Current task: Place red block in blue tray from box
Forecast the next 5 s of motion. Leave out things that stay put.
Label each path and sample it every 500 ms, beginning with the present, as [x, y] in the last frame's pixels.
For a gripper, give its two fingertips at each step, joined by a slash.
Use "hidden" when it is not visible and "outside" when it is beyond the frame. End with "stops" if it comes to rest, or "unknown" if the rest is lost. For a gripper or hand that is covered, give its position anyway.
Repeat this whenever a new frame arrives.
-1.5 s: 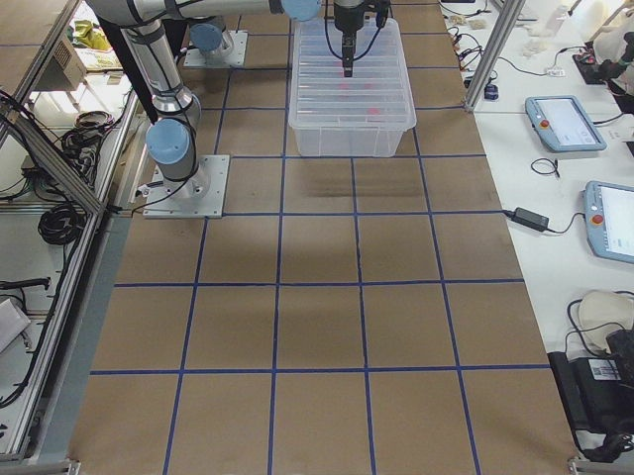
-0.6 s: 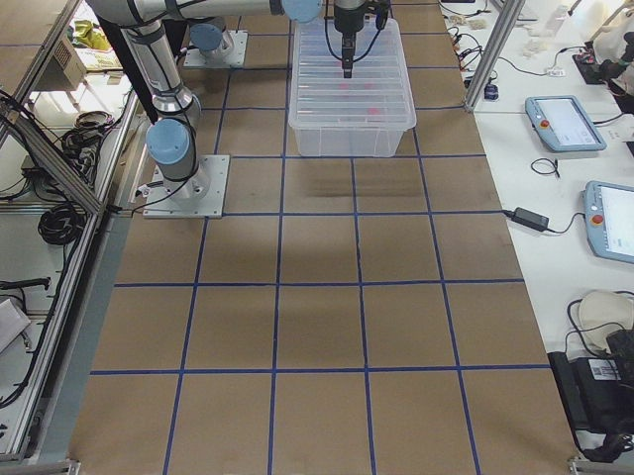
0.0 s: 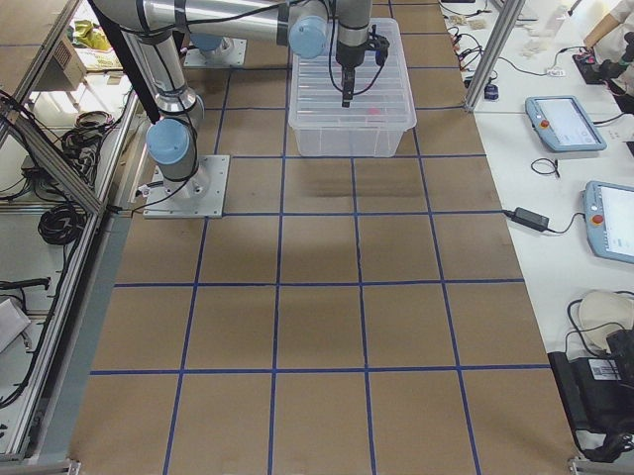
clear plastic box lid: [351, 71] [351, 71] [351, 71] [351, 73] [351, 79] [352, 86] [352, 93] [352, 101] [352, 107] [352, 112] [352, 115]
robot's left gripper: outside outside outside outside outside outside outside [348, 1]/[337, 10] [348, 14]/[335, 23] [350, 26]/[336, 33] [353, 35]/[338, 42]
robot's right gripper: [345, 87]/[345, 106] [347, 117]/[348, 137] [347, 123]/[349, 143] [348, 128]/[350, 149] [350, 136]/[352, 157] [351, 145]/[354, 167] [351, 153]/[355, 176] [350, 164]/[354, 187] [349, 172]/[352, 196] [348, 177]/[351, 201] [349, 181]/[352, 206]

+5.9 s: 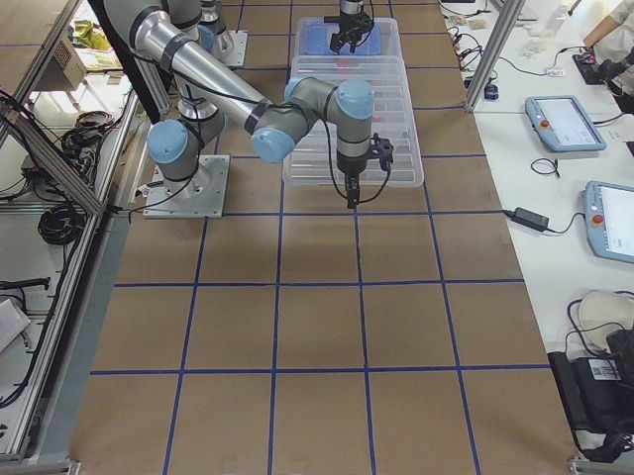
robot's left gripper: [353, 51]/[338, 57] [353, 55]/[338, 62] [353, 58]/[338, 65] [354, 61]/[339, 68] [353, 64]/[339, 70] [348, 70]/[343, 72] [349, 67]/[345, 69] [353, 55]/[349, 58] [357, 30]/[352, 33] outside outside
robot's right gripper: [349, 183]/[352, 207] [352, 178]/[354, 203] [355, 155]/[358, 181] [355, 108]/[354, 133] [354, 70]/[352, 91] [346, 62]/[343, 81] [343, 66]/[340, 85] stops

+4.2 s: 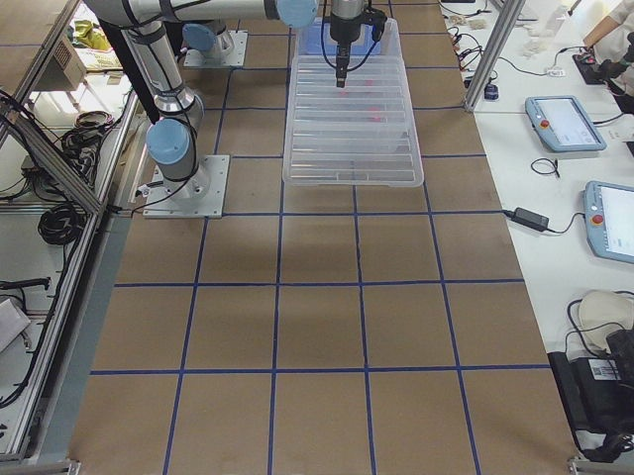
robot's left gripper: [358, 17]/[354, 20] outside outside [346, 5]/[346, 7] [346, 20]/[346, 22] [345, 27]/[346, 29] [347, 19]/[348, 28] outside/[350, 5] outside outside outside

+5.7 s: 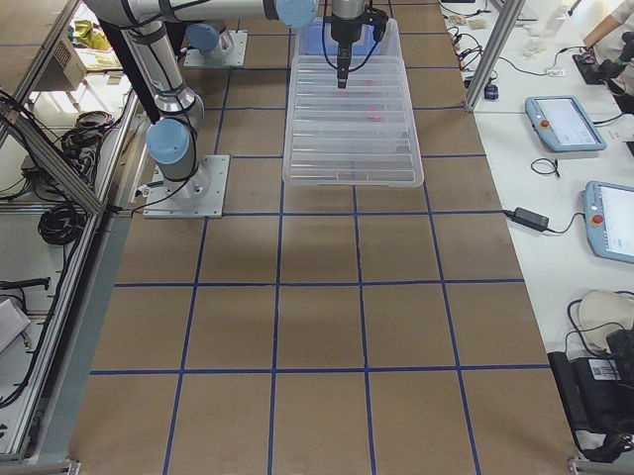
clear plastic box lid: [352, 117] [352, 117] [352, 117] [352, 117] [352, 117] [352, 115] [352, 112] [353, 106] [353, 100] [352, 92] [352, 82]
robot's right gripper: [344, 68]/[342, 87] [350, 101]/[351, 124] [352, 158]/[354, 185] [356, 193]/[359, 221] [354, 198]/[356, 226] [356, 192]/[358, 219] [359, 185]/[360, 212] [360, 178]/[361, 204] [360, 170]/[362, 195] [360, 159]/[361, 183] [360, 147]/[361, 170]

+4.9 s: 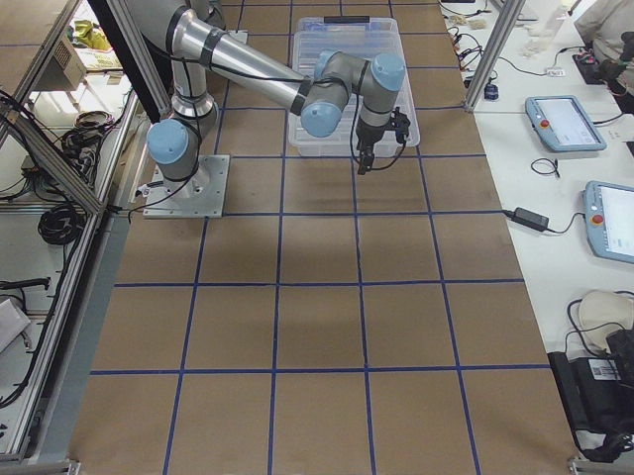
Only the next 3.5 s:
clear plastic box lid: [352, 84] [351, 76] [351, 71] stops
robot's right gripper: [360, 150]/[361, 173] [358, 140]/[359, 162] [357, 133]/[356, 154] [363, 129]/[363, 150] [367, 97]/[367, 118] [353, 63]/[353, 82] [344, 61]/[343, 80] [341, 61]/[339, 81]

